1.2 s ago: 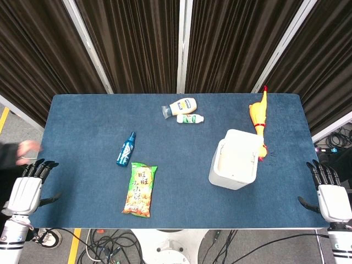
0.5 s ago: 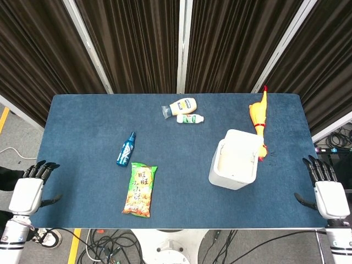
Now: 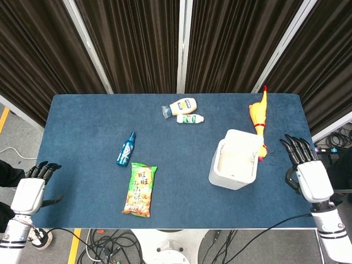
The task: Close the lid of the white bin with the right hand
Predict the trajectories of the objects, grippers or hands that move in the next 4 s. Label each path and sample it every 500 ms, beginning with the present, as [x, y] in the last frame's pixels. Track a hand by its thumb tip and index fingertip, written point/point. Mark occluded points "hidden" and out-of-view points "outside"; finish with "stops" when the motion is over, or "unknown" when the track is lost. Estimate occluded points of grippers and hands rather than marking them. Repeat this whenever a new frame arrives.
white bin lid: [243, 142] [243, 142] [241, 144] [239, 147] [237, 154] [236, 161] stops
right robot hand: [290, 169]/[279, 139] [269, 153]/[254, 126] [260, 157]/[243, 131] [254, 170]/[235, 146] [249, 184]/[228, 162] [248, 188]/[226, 167] [249, 187]/[227, 167] [262, 188]/[243, 164] [281, 189]/[264, 160]

